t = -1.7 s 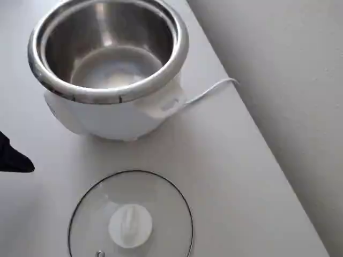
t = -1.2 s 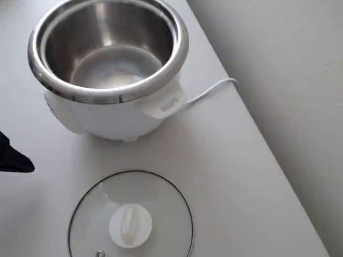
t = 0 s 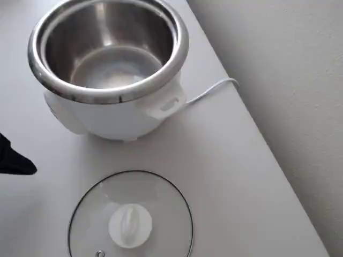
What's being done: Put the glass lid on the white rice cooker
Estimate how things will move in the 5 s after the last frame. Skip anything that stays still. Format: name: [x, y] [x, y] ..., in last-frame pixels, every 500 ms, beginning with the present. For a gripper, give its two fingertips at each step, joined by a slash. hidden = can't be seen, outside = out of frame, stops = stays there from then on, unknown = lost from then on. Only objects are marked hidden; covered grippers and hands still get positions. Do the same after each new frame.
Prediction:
glass lid with white handle: [130, 231] [130, 231] [130, 231] [131, 232] [131, 233] [108, 198] [68, 138] [40, 83] [64, 47] [86, 20] [101, 29]
black robot gripper: [36, 169]/[35, 172] [56, 163]/[50, 182] [95, 175]/[83, 196] [131, 198]/[115, 211] [143, 218]/[128, 223] [122, 178]/[106, 184] [79, 98]/[58, 111] [50, 31]/[26, 47] [72, 14]/[53, 21] [93, 0]/[78, 1] [109, 0]/[94, 6]

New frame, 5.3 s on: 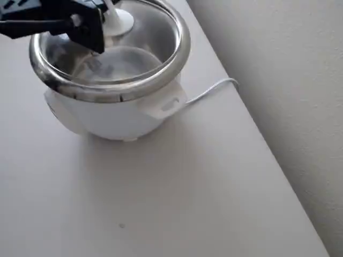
glass lid with white handle: [109, 34] [112, 35] [116, 36] [116, 37] [111, 38] [107, 39] stops
black robot gripper: [118, 0]/[103, 10] [121, 0]/[106, 10] [125, 1]/[109, 10] [124, 2]/[109, 10] [119, 5]/[105, 12] [114, 8]/[101, 14] [79, 44]/[71, 50] [44, 80]/[41, 86] [29, 117]/[29, 122] [29, 148]/[27, 151] [29, 151]/[28, 154]

